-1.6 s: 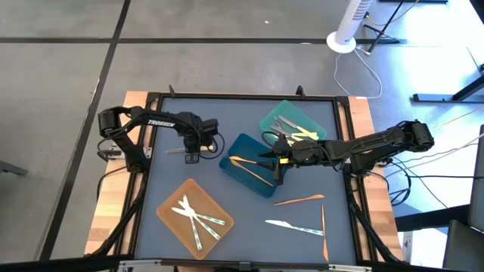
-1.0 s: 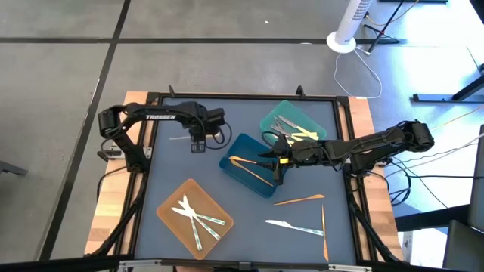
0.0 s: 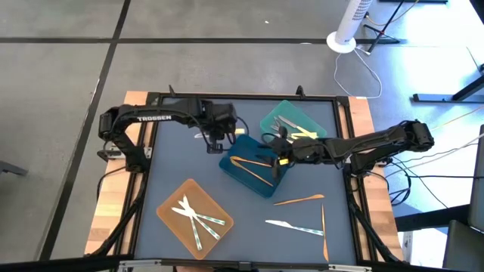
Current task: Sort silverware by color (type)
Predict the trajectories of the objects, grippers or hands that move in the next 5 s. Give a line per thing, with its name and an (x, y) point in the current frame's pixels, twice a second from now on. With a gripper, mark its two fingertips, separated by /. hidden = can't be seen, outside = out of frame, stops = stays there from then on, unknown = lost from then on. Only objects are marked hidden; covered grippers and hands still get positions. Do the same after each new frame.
yellow-handled knife: (219, 134) (231, 136) (243, 139) (258, 134) (270, 128) (273, 127) (273, 128) (272, 129) (272, 130) (276, 133) (281, 136)
robot's left gripper: (224, 133)/(223, 135) (233, 142)/(232, 144) (243, 142)/(243, 144) (264, 133)/(264, 135) (280, 125)/(280, 127) (284, 126)/(284, 128) (283, 128)/(283, 129) (281, 129)/(281, 131) stops
robot's right gripper: (255, 155)/(257, 147) (257, 149)/(258, 140) (260, 150)/(261, 141) (281, 142)/(283, 133) (299, 136)/(300, 127) stops

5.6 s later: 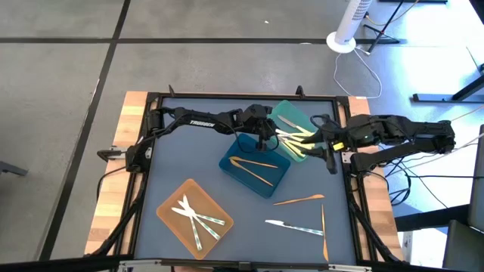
robot's right gripper: (301, 151)/(301, 143) (297, 163)/(297, 156) (299, 183)/(297, 175) (304, 197)/(303, 189) (306, 201)/(305, 192) (308, 201)/(308, 193) (302, 202)/(302, 195) (299, 203)/(298, 196) stops

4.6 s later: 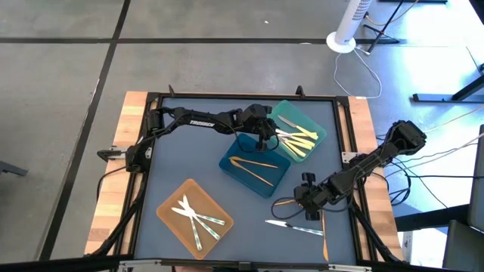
copper knife: (299, 199) (299, 199) (299, 200) (299, 200) (299, 200) (299, 199) (297, 195) (290, 187) (278, 177) (256, 162) (254, 157)
robot's left gripper: (280, 129)/(279, 133) (280, 129)/(279, 133) (280, 129)/(279, 133) (280, 129)/(279, 133) (280, 129)/(280, 133) (283, 123)/(282, 128) (278, 116)/(278, 120) (266, 115)/(266, 120) (245, 124)/(245, 129) (219, 135)/(218, 140) (211, 153)/(211, 158)
robot's right gripper: (299, 204)/(298, 196) (299, 201)/(299, 199) (299, 200)/(299, 200) (299, 201)/(299, 200) (299, 200)/(299, 200) (301, 199)/(301, 199) (302, 198)/(302, 198) (296, 191)/(296, 191) (283, 179)/(283, 179) (263, 162)/(263, 162) (251, 157)/(251, 157)

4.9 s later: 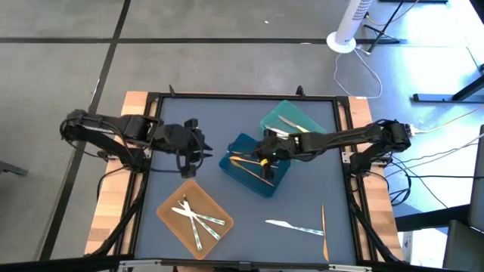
copper knife: (254, 156) (253, 161) (252, 165) stops
robot's left gripper: (212, 150)/(211, 155) (214, 163)/(214, 167) (217, 166)/(217, 170) stops
robot's right gripper: (253, 156)/(253, 156) (249, 159)/(249, 159) (252, 163)/(252, 163) (253, 166)/(253, 166) (253, 166)/(253, 166) (253, 168)/(253, 164) (253, 168)/(253, 163) (256, 165)/(257, 159) (266, 166)/(265, 160) (274, 183)/(272, 177) (286, 207)/(285, 201)

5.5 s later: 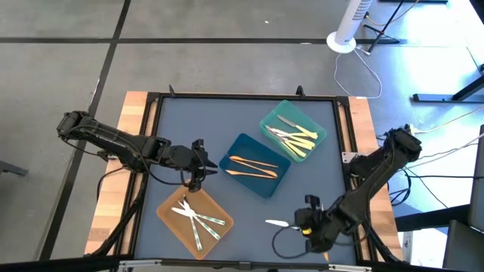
knife with green patterned handle: (294, 227) (294, 227) (294, 227) (294, 227) (294, 227) (294, 228) (294, 228) (286, 226) (266, 222) (245, 220) (232, 219)
robot's left gripper: (218, 168)/(218, 172) (218, 168)/(218, 172) (218, 168)/(218, 172) (218, 168)/(218, 172) (218, 168)/(218, 172) (218, 168)/(218, 172) (218, 168)/(218, 172) (218, 168)/(218, 172) (218, 173)/(218, 178) (218, 178)/(217, 183) (223, 178)/(222, 183)
robot's right gripper: (297, 229)/(297, 222) (301, 235)/(301, 229) (300, 234)/(301, 227) (301, 232)/(302, 226) (301, 233)/(302, 227) (301, 232)/(301, 228) (300, 231)/(300, 230) (293, 231)/(293, 231) (274, 226)/(274, 226) (253, 225)/(253, 224) (241, 225)/(241, 225)

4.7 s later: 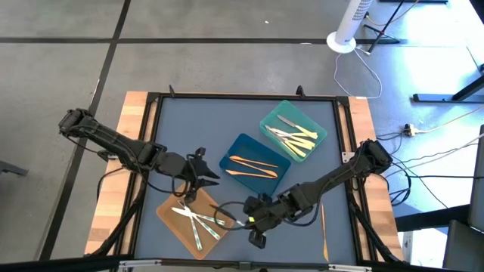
knife with green patterned handle: (236, 221) (230, 218) (224, 210) (223, 207) (216, 204) (211, 204) (207, 204) (208, 204) stops
robot's left gripper: (220, 179)/(219, 184) (224, 178)/(223, 182) (225, 175)/(224, 180) (209, 170)/(207, 176) (194, 185)/(191, 190) (187, 190)/(184, 195) (190, 184)/(188, 190) stops
robot's right gripper: (246, 227)/(246, 226) (236, 222)/(237, 221) (231, 214)/(231, 214) (229, 211)/(229, 210) (224, 207)/(224, 206) (211, 208)/(211, 208) stops

